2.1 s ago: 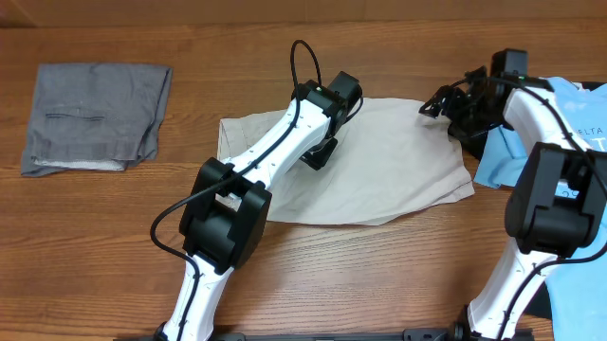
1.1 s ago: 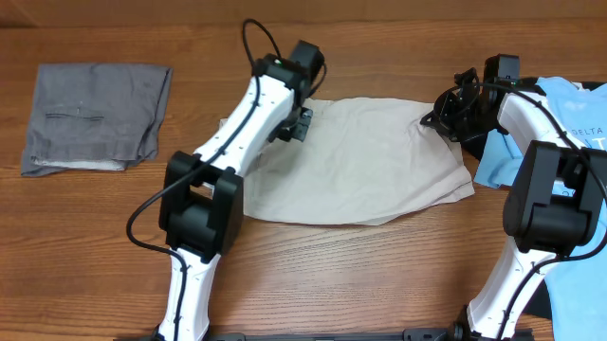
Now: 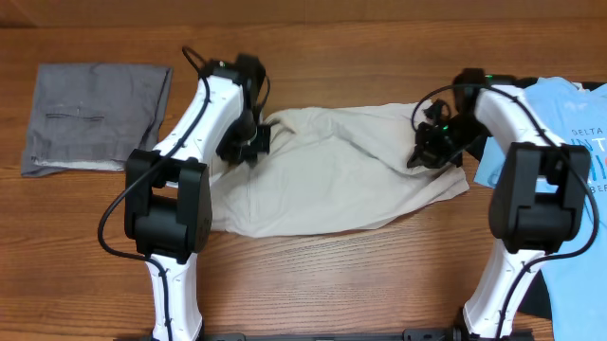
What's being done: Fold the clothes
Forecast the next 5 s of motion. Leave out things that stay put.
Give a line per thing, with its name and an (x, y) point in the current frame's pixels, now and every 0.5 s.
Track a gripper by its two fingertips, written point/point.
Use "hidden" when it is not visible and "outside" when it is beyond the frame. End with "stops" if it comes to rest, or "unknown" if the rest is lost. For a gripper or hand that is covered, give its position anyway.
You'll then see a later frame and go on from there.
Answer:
beige shorts: (332, 170) (330, 165) (328, 153) (327, 144) (320, 152) (318, 160) (320, 148) (323, 129) (315, 114) (313, 117) (315, 120)
robot's left gripper: (251, 167)/(251, 167) (248, 182)/(248, 182) (247, 139)/(248, 139) (246, 127)/(246, 127) (234, 155)/(234, 155) (236, 168)/(236, 168) (241, 141)/(242, 141) (241, 110)/(241, 110) (226, 73)/(227, 73) (210, 111)/(212, 111) (213, 129)/(215, 129)
robot's right gripper: (409, 166)/(409, 166) (405, 171)/(405, 171) (397, 127)/(397, 127) (394, 119)/(394, 119) (409, 134)/(409, 134) (402, 160)/(402, 160) (396, 143)/(396, 143) (394, 115)/(394, 115) (410, 72)/(410, 72) (432, 117)/(433, 117) (434, 134)/(434, 134)

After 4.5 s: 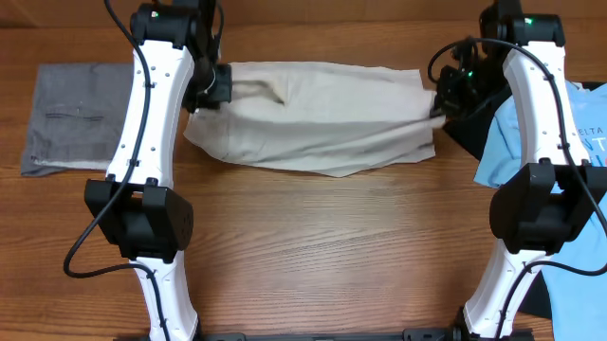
beige shorts: (313, 117) (315, 120) (315, 132) (315, 148) (315, 160) (315, 160) (315, 161) (315, 167) (318, 171) stops
robot's left gripper: (210, 111)/(212, 111) (213, 129)/(215, 129) (215, 181)/(217, 181) (206, 239)/(220, 236) (194, 224)/(227, 218) (241, 224)/(241, 224) (232, 240)/(233, 240) (234, 254)/(234, 254) (233, 180)/(233, 180) (216, 109)/(216, 109) (215, 117)/(215, 117)
robot's right gripper: (432, 117)/(433, 117) (434, 134)/(434, 134) (432, 191)/(432, 191) (432, 235)/(447, 242) (428, 213)/(452, 224) (406, 217)/(406, 217) (404, 236)/(405, 236) (410, 256)/(410, 256) (420, 189)/(421, 190) (425, 100)/(425, 100) (407, 85)/(407, 85)

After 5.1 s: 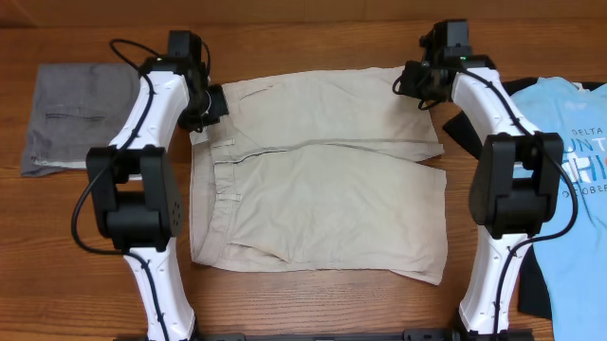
beige shorts: (318, 171) (317, 170) (314, 164) (311, 156) (310, 154) (310, 154) (310, 154) (310, 154) (310, 154) (310, 154) (305, 158)
robot's left gripper: (215, 121)/(216, 121) (216, 116)/(216, 116) (218, 95)/(218, 95) (222, 80)/(223, 80) (207, 73)/(215, 70) (180, 114)/(201, 110) (162, 185)/(203, 178) (189, 181)/(219, 180) (199, 191)/(203, 191) (201, 202)/(201, 202) (186, 217)/(187, 216)
robot's right gripper: (404, 86)/(404, 86) (394, 84)/(394, 84) (394, 86)/(394, 86) (388, 65)/(389, 65) (388, 77)/(408, 80) (459, 61)/(505, 81) (477, 72)/(521, 95) stops

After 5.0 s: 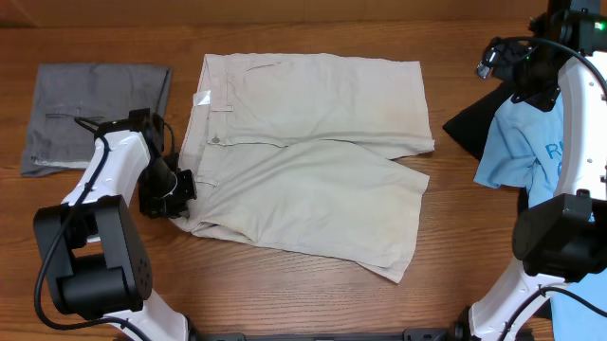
beige shorts: (305, 158) (304, 159) (303, 160) (302, 161) (302, 161) (302, 162) (302, 163) (299, 163) (295, 164) stops
robot's left gripper: (186, 217)/(187, 216) (176, 227)/(196, 220) (159, 172)/(192, 159) (192, 158)/(218, 147) (211, 154)/(225, 146) (210, 156)/(223, 150) (217, 158)/(217, 158) (200, 150)/(200, 150) (190, 175)/(214, 165) (167, 124)/(211, 110) (189, 122)/(233, 112)
robot's right gripper: (477, 72)/(521, 95) (477, 72)/(521, 95) (477, 72)/(521, 95) (477, 72)/(521, 95) (477, 72)/(521, 95) (477, 72)/(521, 95) (477, 72)/(521, 95) (477, 72)/(521, 95) (477, 72)/(521, 95) (477, 72)/(521, 95) (467, 64)/(508, 88)

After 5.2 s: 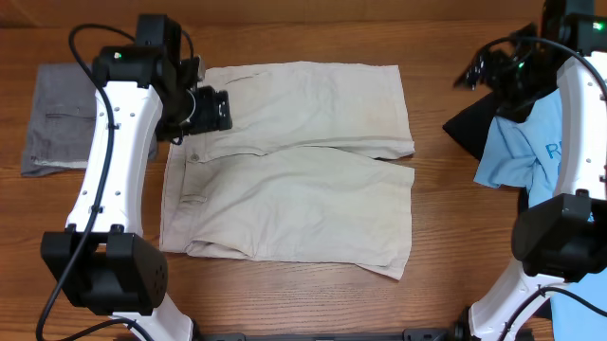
robot's left gripper: (190, 138)/(229, 129) (196, 189)/(236, 179) (199, 218)/(232, 208) (188, 239)/(223, 228) (187, 221)/(219, 209) (226, 160)/(238, 156) (238, 173)/(247, 170) (238, 167)/(245, 165) (226, 140)/(236, 138) (215, 148)/(228, 146) (213, 152)/(226, 150)
robot's right gripper: (450, 95)/(477, 113) (388, 193)/(388, 193) (388, 240)/(388, 240) (406, 250)/(406, 250) (439, 228)/(439, 228) (405, 166)/(405, 166) (394, 182)/(394, 182) (412, 164)/(412, 164) (400, 125)/(401, 125) (395, 156)/(395, 156) (398, 156)/(398, 156)

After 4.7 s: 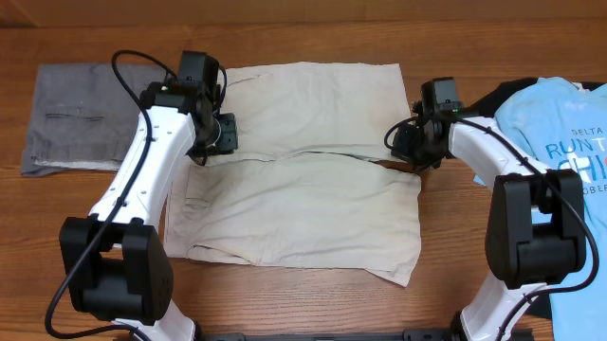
robot's left gripper: (214, 149)/(227, 147) (213, 151)/(227, 149) (201, 155)/(220, 152) (187, 172)/(215, 166) (195, 197)/(224, 188) (195, 199)/(226, 189) (194, 200)/(228, 188) (191, 202)/(231, 188) (183, 215)/(223, 197) (169, 265)/(198, 240) (171, 270)/(194, 246)
robot's right gripper: (398, 153)/(398, 153) (401, 161)/(401, 161) (419, 149)/(436, 157) (398, 218)/(418, 228) (385, 253)/(409, 271) (386, 265)/(409, 287) (387, 268)/(408, 294) (394, 278)/(394, 278) stops

